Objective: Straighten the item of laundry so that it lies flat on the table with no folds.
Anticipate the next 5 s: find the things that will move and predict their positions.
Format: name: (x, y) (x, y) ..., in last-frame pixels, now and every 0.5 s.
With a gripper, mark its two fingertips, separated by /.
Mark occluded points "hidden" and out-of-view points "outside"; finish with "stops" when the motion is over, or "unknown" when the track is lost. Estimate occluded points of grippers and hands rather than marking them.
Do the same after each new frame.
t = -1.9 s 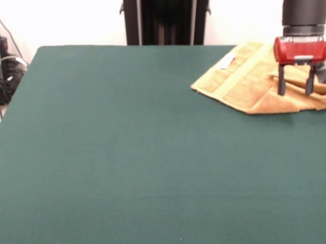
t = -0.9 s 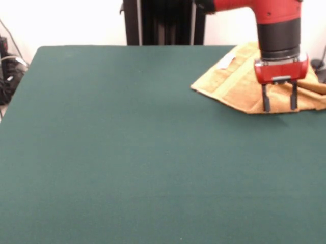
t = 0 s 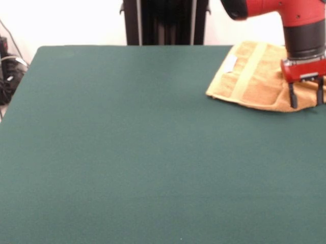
red robot gripper with black fingers: (294, 108)/(320, 105) (296, 110)/(321, 106) (300, 112)/(325, 107) (300, 112)/(325, 107) (295, 105)/(322, 100) (289, 94)/(320, 88) (310, 85)/(323, 79) (318, 81)/(325, 76) (294, 79)/(320, 73) (278, 80)/(301, 73) (278, 83)/(299, 77)

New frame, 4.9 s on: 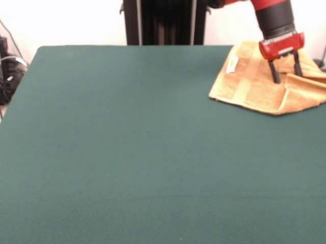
red robot gripper with black fingers: (278, 83)/(299, 77) (278, 83)/(299, 77) (278, 83)/(299, 77) (278, 83)/(299, 77) (278, 84)/(299, 78) (279, 84)/(299, 78) (279, 85)/(301, 79) (280, 85)/(305, 81) (281, 85)/(307, 84) (282, 86)/(308, 86) (284, 86)/(310, 84)

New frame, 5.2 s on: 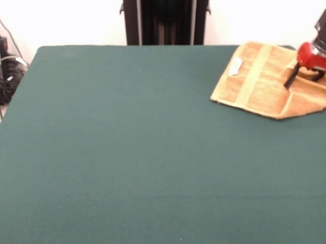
orange towel: (281, 84) (285, 92) (294, 121) (295, 125) (293, 126) (288, 127) stops
red robot gripper with black fingers: (286, 87)/(312, 82) (290, 98)/(315, 91) (305, 134)/(325, 124) (307, 139)/(325, 128) (302, 142)/(321, 129) (287, 155)/(308, 143) (272, 181)/(301, 180) (320, 204)/(323, 204) outside outside (307, 140)/(325, 136)

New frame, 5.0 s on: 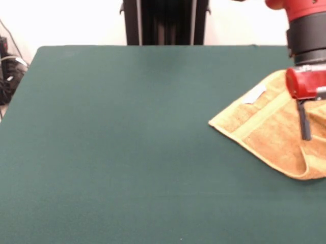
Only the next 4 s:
orange towel: (289, 127) (289, 127) (289, 127) (289, 127) (289, 127) (290, 127) (293, 131) (304, 143) (320, 164)
red robot gripper with black fingers: (307, 140)/(325, 136) outside outside (311, 124)/(325, 117) (298, 127)/(320, 121) (290, 131)/(311, 125) (294, 135)/(315, 128) (305, 147)/(325, 140) (325, 172)/(325, 164)

